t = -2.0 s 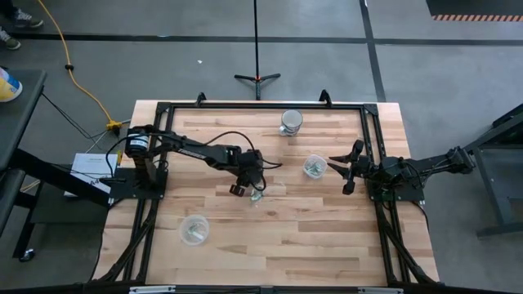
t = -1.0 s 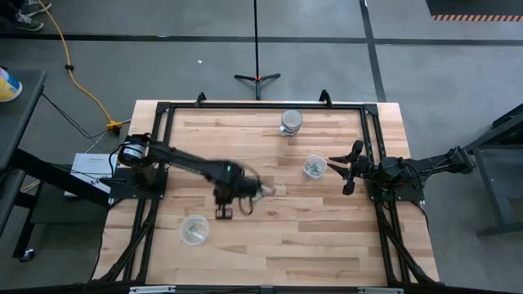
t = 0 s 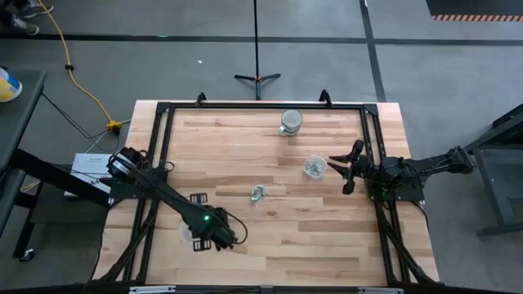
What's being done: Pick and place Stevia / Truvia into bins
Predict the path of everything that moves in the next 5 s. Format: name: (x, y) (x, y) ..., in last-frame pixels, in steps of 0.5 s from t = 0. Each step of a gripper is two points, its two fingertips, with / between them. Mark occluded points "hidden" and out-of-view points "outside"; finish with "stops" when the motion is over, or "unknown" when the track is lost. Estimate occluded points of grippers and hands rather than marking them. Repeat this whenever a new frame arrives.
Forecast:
green and white sweetener packet: (256, 192) hidden hidden hidden hidden hidden hidden hidden hidden hidden (196, 231)
robot's left gripper: (201, 215)/(202, 226) (243, 189)/(244, 201) (251, 178)/(255, 185) (252, 187)/(257, 197) (252, 186)/(257, 196) (253, 183)/(256, 189) (252, 186)/(255, 192) (250, 191)/(250, 192) (218, 215)/(218, 216) (201, 224)/(202, 228) (235, 201)/(238, 214)

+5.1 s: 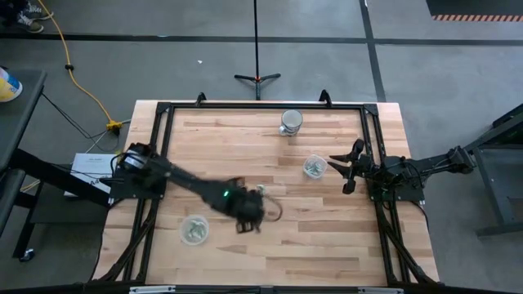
robot's left gripper: (247, 197)/(250, 210) (255, 190)/(256, 201) (255, 195)/(256, 204) (246, 202)/(246, 204) (207, 225)/(207, 226) (201, 223)/(202, 233) (252, 195)/(251, 206) (267, 185)/(263, 194) (264, 190)/(262, 196) (249, 199)/(249, 200) (210, 224)/(210, 225)

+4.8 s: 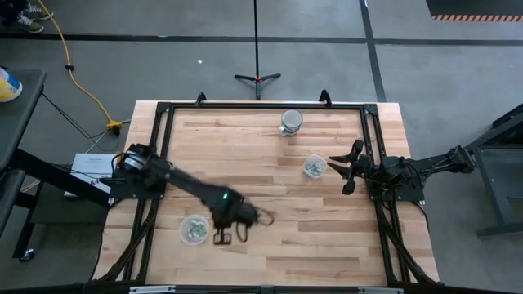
robot's left gripper: (224, 221)/(224, 222) (201, 225)/(201, 228) (219, 206)/(222, 219) (267, 180)/(266, 190) (245, 164)/(245, 165) (214, 168)/(214, 169) (207, 174)/(207, 174) (207, 174)/(207, 174) (207, 178)/(207, 179) (208, 174)/(208, 175) (208, 172)/(208, 173)

